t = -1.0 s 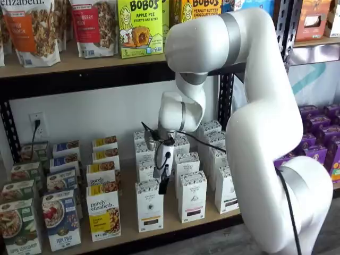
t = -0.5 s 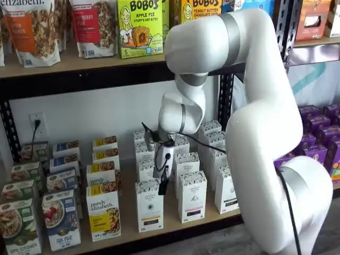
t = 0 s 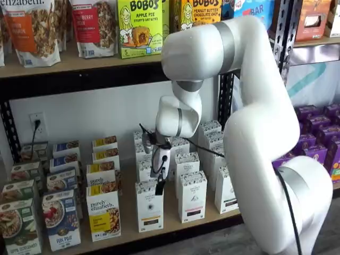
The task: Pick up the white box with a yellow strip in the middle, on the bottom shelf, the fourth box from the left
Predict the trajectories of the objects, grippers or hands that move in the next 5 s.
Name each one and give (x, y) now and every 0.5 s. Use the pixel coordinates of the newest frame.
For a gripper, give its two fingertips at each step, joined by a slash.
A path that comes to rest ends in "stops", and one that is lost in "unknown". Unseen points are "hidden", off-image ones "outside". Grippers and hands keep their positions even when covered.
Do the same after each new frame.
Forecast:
gripper: (159, 192)/(154, 177) (157, 191)/(153, 176) (156, 190)/(152, 175) (155, 192)/(151, 178) (156, 195)/(152, 180) (156, 197)/(152, 183) (155, 197)/(151, 185) (155, 198)/(152, 187) (155, 198)/(151, 187) (154, 197)/(151, 189) (155, 200)/(152, 192)

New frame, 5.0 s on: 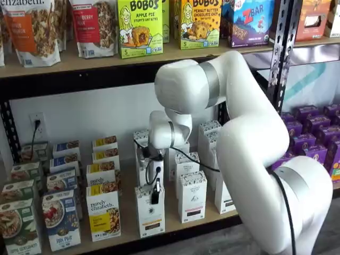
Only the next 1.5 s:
white box with yellow strip: (150, 211) (152, 216) (157, 218) (161, 216)
gripper: (155, 200)/(152, 192) (157, 206)/(154, 197) (162, 207)/(159, 197) (166, 206)/(163, 195)

